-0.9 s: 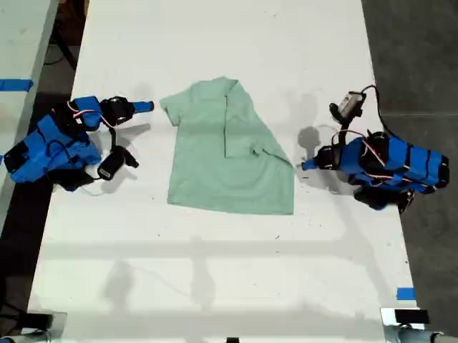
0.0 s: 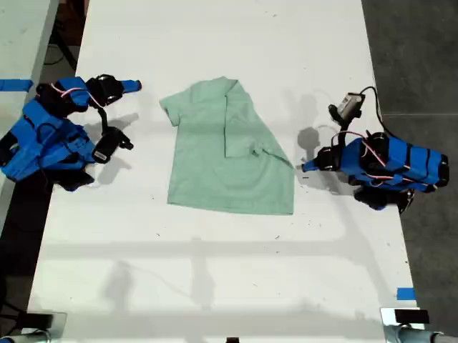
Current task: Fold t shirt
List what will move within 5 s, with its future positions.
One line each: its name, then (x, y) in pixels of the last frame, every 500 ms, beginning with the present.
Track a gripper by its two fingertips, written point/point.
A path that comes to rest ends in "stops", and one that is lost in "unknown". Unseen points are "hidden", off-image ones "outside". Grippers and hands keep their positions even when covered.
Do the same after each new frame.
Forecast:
robot's left gripper: (142, 90)/(143, 90) (150, 91)/(163, 92) (162, 100)/(172, 101) (166, 102)/(167, 102) (209, 101)/(209, 101) (205, 84)/(211, 85) (158, 96)/(158, 96) (151, 105)/(151, 105) stops

